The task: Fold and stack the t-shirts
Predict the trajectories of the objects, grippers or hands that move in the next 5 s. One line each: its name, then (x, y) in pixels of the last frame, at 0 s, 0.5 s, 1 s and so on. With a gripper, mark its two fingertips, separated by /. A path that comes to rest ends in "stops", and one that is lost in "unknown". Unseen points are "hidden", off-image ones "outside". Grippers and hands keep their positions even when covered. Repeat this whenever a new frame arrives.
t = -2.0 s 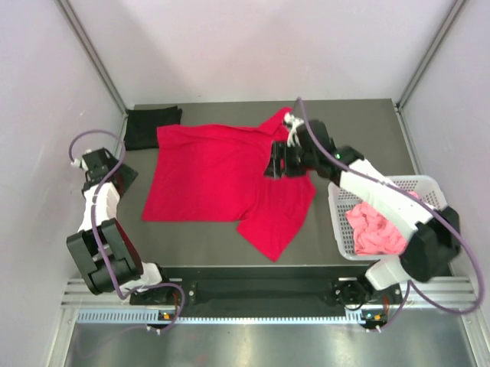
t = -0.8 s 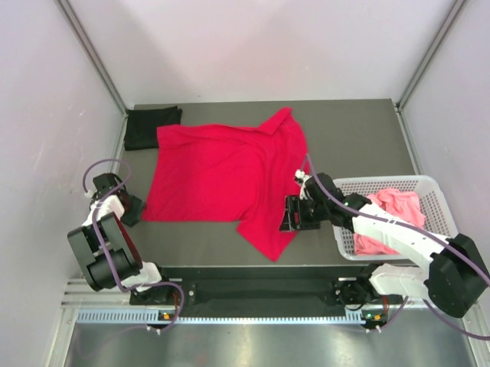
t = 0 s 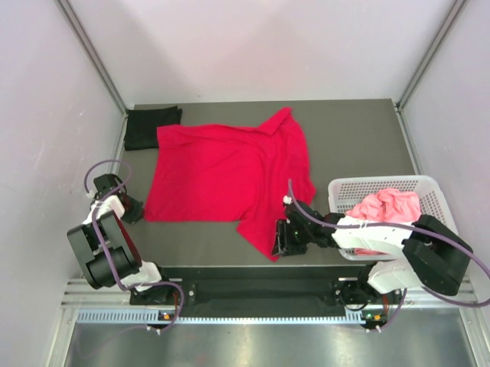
red t-shirt: (234, 177) (234, 177) (234, 177) (234, 177) (234, 177) (234, 177) (234, 177) (229, 170) (229, 155) (228, 145) (223, 136)
robot's left gripper: (143, 215)/(143, 215) (143, 216)/(143, 216) (140, 215)/(140, 215) (139, 214)/(139, 214) (140, 215)/(140, 215) (140, 215)/(140, 215) (140, 215)/(140, 215) (130, 200)/(130, 200) (116, 160)/(116, 160) (92, 107)/(92, 107) (73, 65)/(73, 65)
robot's right gripper: (273, 253)/(282, 253) (271, 255)/(277, 256) (285, 244)/(285, 244) (288, 244)/(295, 244) (283, 246)/(291, 245) (282, 238)/(289, 238) (287, 240)/(287, 240) (291, 201)/(291, 201) (301, 153)/(301, 153) (327, 105)/(327, 105) (351, 78)/(351, 78)

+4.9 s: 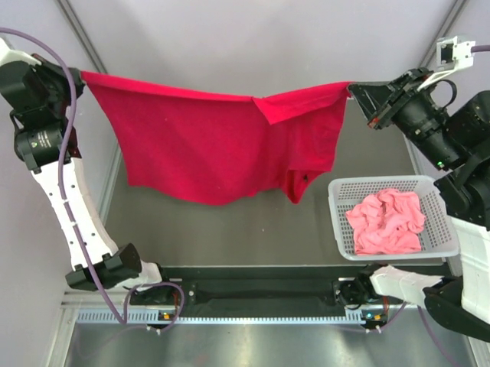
red t-shirt: (224, 138) (222, 121) (219, 98) (223, 93) (221, 88) (213, 84) (169, 123) (174, 139) (205, 186) (214, 204) (214, 209)
robot's left gripper: (74, 70)/(74, 70) (86, 58)/(86, 58) (67, 15)/(67, 15) (92, 68)/(92, 68) (73, 43)/(73, 43) (82, 7)/(82, 7) (96, 51)/(96, 51) (155, 83)/(155, 83) (144, 147)/(144, 147) (163, 212)/(163, 212) (169, 215)/(169, 215)
robot's right gripper: (350, 82)/(350, 82) (335, 50)/(335, 50) outside (347, 41)/(347, 41) outside outside (372, 8)/(372, 8) (279, 131)/(283, 132) (279, 165)/(286, 165) (248, 191)/(259, 190) (244, 180)/(254, 176)

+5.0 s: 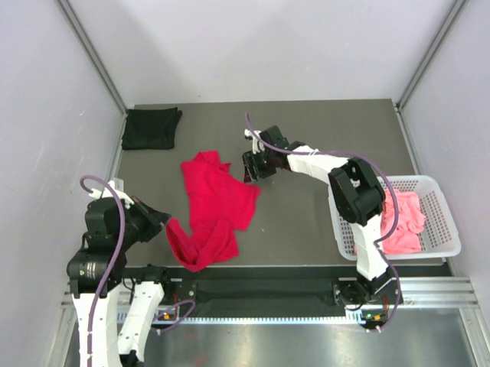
red t-shirt: (214, 209) (213, 209) (223, 177) (271, 102) (263, 113) (239, 92) (222, 88) (226, 152) (227, 180) (226, 179) (225, 172)
robot's left gripper: (169, 214)/(169, 214) (169, 212)/(169, 212) (154, 164)/(154, 164) (106, 88)/(106, 88) (87, 52)/(87, 52) (108, 25)/(108, 25) (88, 64)/(88, 64) (123, 196)/(123, 196) (112, 224)/(112, 224) (114, 226)/(114, 226) (115, 200)/(115, 200)
robot's right gripper: (245, 182)/(255, 177) (246, 193)/(246, 192) (261, 106)/(261, 106) outside outside outside (348, 10)/(348, 10) (293, 189)/(293, 189) (296, 232)/(296, 232) (289, 221)/(289, 221) (278, 183)/(278, 183)

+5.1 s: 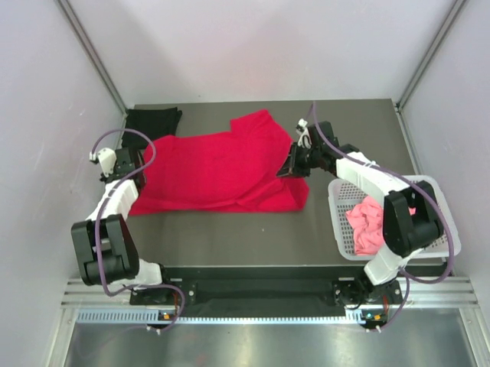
red t-shirt: (224, 170) (223, 168) (224, 166) (224, 165) (224, 165) (224, 167) (227, 175) (231, 190) (230, 193) (228, 185) (227, 182)
robot's left gripper: (116, 194)/(116, 194) (124, 182)/(124, 182) (130, 180)/(130, 180) (133, 182)/(133, 182) (134, 182)/(134, 182) (133, 181)/(133, 181) (127, 201)/(127, 201) (122, 223)/(122, 223) (116, 232)/(116, 232) (116, 214)/(116, 214) (122, 209)/(122, 209)
robot's right gripper: (278, 175)/(278, 175) (279, 170)/(279, 170) (283, 155)/(283, 155) (285, 153)/(285, 153) (285, 154)/(285, 154) (289, 173)/(289, 173) (303, 215)/(303, 215) (308, 244)/(308, 244) (308, 248)/(308, 248) (302, 216)/(302, 216) (298, 198)/(298, 198)

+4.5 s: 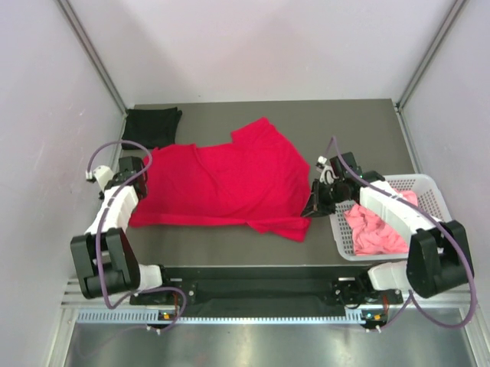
robot's left gripper: (116, 214)/(116, 214) (122, 209)/(122, 209) (130, 202)/(130, 202) (125, 205)/(141, 196) (121, 212)/(139, 196) (137, 229)/(150, 212) (134, 217)/(143, 206) (141, 211)/(152, 200) (147, 211)/(159, 201) stops
robot's right gripper: (302, 216)/(302, 216) (298, 198)/(298, 198) (301, 188)/(301, 188) (297, 182)/(300, 183) (298, 187)/(307, 188) (302, 215)/(312, 213) (294, 198)/(304, 196) (288, 190)/(297, 191) (293, 189)/(302, 190) stops

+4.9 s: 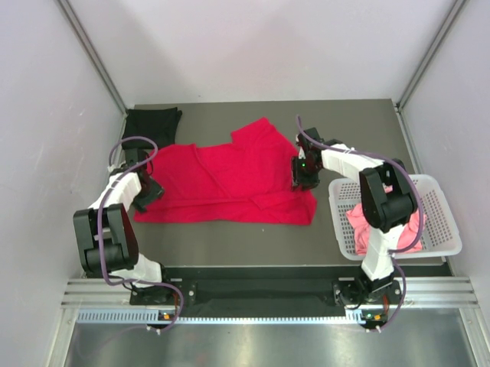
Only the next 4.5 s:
robot's left gripper: (147, 210)/(158, 200) (146, 210)/(158, 199) (145, 210)/(157, 200) (143, 212)/(155, 201) (141, 209)/(153, 199) (141, 210)/(151, 200) (145, 211)/(154, 202) (140, 198)/(147, 190) (131, 217)/(141, 205) (141, 226)/(147, 217)
robot's right gripper: (293, 190)/(301, 190) (296, 192)/(302, 192) (297, 191)/(297, 191) (290, 173)/(290, 173) (290, 176)/(290, 176) (294, 173)/(294, 173) (299, 172)/(301, 172) (297, 173)/(300, 173) (288, 179)/(294, 179) (288, 181)/(294, 181)

